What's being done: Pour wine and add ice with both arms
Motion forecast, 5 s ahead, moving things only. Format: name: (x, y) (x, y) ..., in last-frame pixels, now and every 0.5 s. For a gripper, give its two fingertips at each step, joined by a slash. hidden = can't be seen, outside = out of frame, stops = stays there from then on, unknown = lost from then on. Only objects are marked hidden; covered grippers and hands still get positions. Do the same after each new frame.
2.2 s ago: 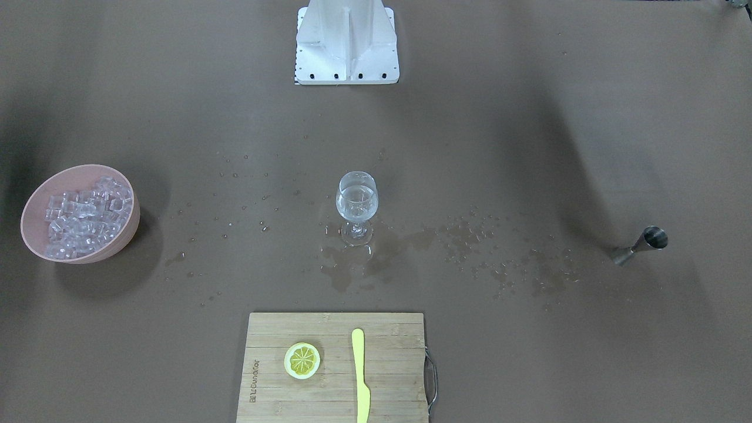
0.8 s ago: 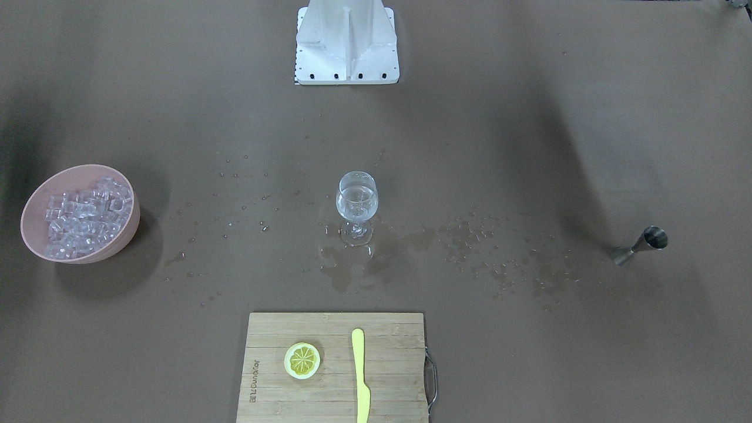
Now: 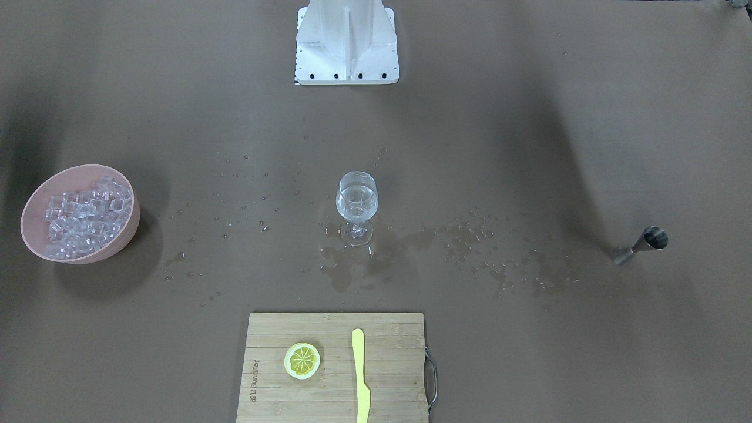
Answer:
robot's left gripper: outside outside outside outside outside outside/(714, 197) (743, 221)/(698, 205) (708, 226)/(664, 212) (690, 229)/(646, 216) (684, 231)/(639, 222) (671, 235)/(628, 228)

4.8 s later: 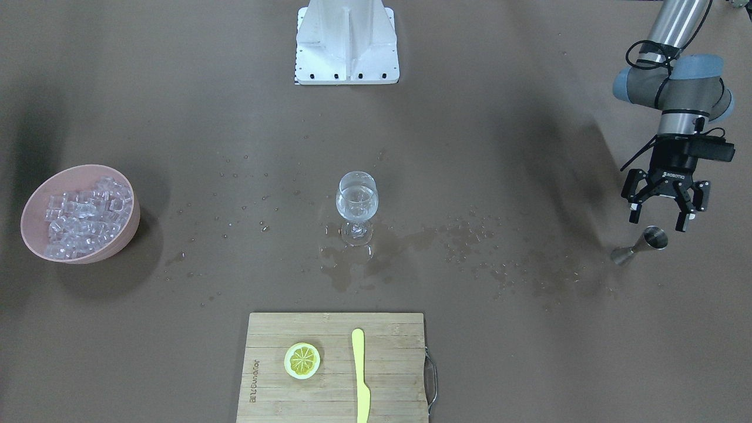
steel jigger: (642, 244) (642, 244) (642, 244) (642, 244) (642, 244) (642, 244) (640, 244) (637, 242) (602, 232) (554, 219) (484, 199)
robot's left gripper: (677, 232)/(634, 225) (660, 241)/(619, 235) (653, 247)/(612, 241) (649, 253)/(609, 248) (650, 257)/(611, 253) (654, 259)/(617, 255) (647, 261)/(623, 259) (638, 261)/(627, 260) (608, 267)/(595, 264) (571, 254)/(556, 251) (468, 218)/(453, 216)

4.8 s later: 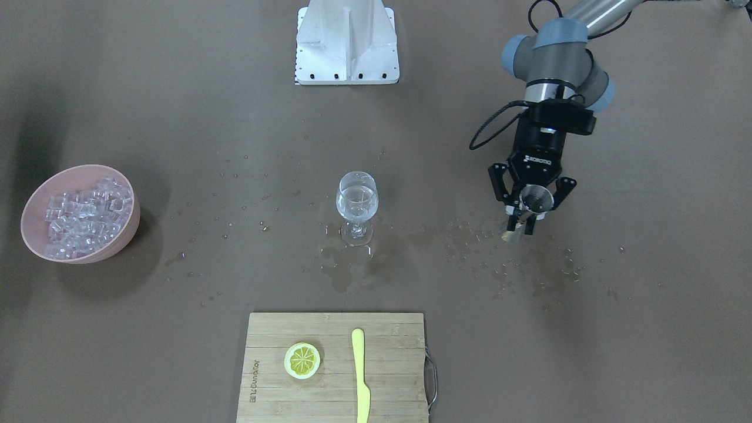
steel jigger: (528, 211) (431, 183) (414, 179) (407, 178) (401, 178) (396, 177) (392, 176) (394, 176) (394, 176) (404, 178) (439, 183)
robot's left gripper: (529, 236)/(514, 233) (431, 205)/(417, 204) (421, 203)/(408, 202) (414, 201)/(402, 201) (408, 197)/(398, 197) (403, 195)/(396, 195) (398, 194)/(393, 193) (401, 194)/(398, 194) (398, 191)/(397, 190) (401, 193)/(401, 192) (423, 193)/(417, 193)

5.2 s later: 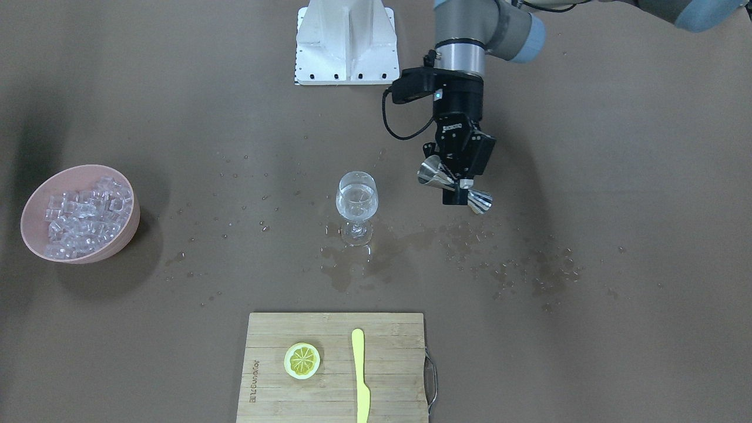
steel jigger: (452, 184) (525, 220) (588, 233) (651, 242) (678, 246) (679, 246) (675, 246) (671, 246) (668, 244) stops
robot's left gripper: (459, 206)/(449, 206) (532, 249)/(518, 247) (618, 274)/(605, 271) (666, 265)/(654, 262) (674, 263)/(662, 260) (679, 264)/(667, 262) (676, 264)/(664, 262) (669, 262)/(657, 260) (676, 261)/(645, 256) (684, 251)/(641, 243) (681, 230)/(640, 220)

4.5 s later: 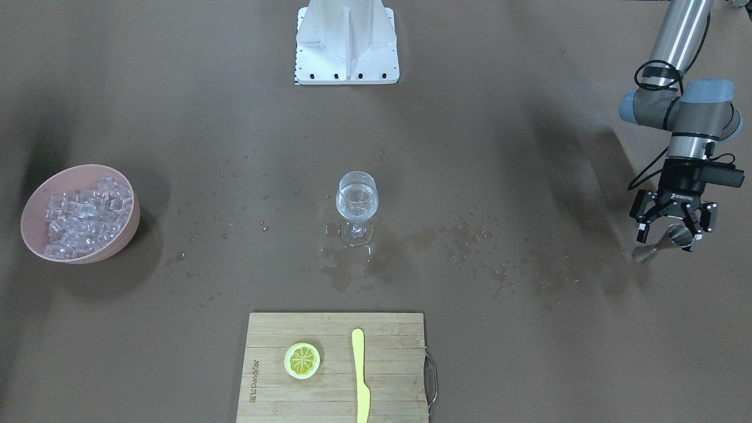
clear ice cube: (90, 210) (90, 210) (90, 210) (90, 210) (90, 210) (90, 210) (90, 210) (90, 210) (90, 210) (119, 208) (213, 202)
robot's left gripper: (684, 252)/(641, 243) (681, 231)/(640, 220) (699, 218)/(660, 206) (731, 201)/(696, 191) (722, 171)/(694, 167) (731, 159)/(697, 150) (751, 157)/(713, 147) stops
robot's right gripper: outside outside outside (0, 236)/outside (44, 225)/outside (84, 202)/(35, 215) (108, 197)/(62, 209) (106, 202)/(68, 211) (102, 208)/(84, 212) (114, 211)/(101, 215) (224, 204)/(210, 206)

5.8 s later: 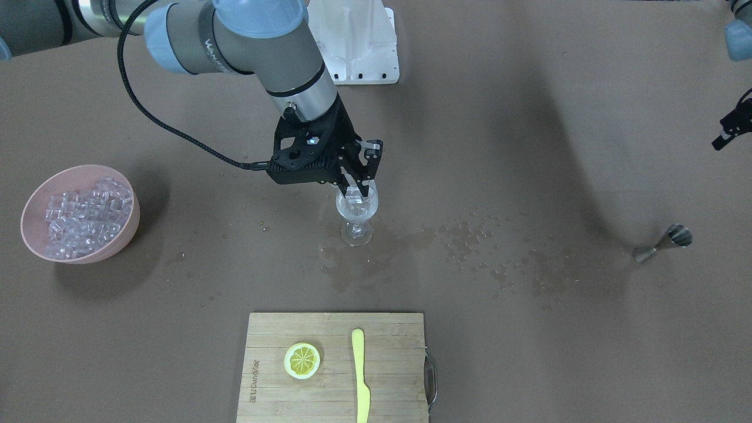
robot's left gripper: outside/(716, 148) outside/(716, 149) outside/(716, 150) outside/(716, 150) outside/(718, 160) outside/(724, 175) outside/(736, 174) outside/(736, 172) outside/(731, 176) outside/(722, 171) outside/(738, 166)
robot's right gripper: (366, 196)/(352, 197) (366, 193)/(352, 194) (372, 190)/(351, 192) (369, 174)/(321, 180) (236, 183)/(187, 191) (49, 194)/outside outside outside outside outside outside

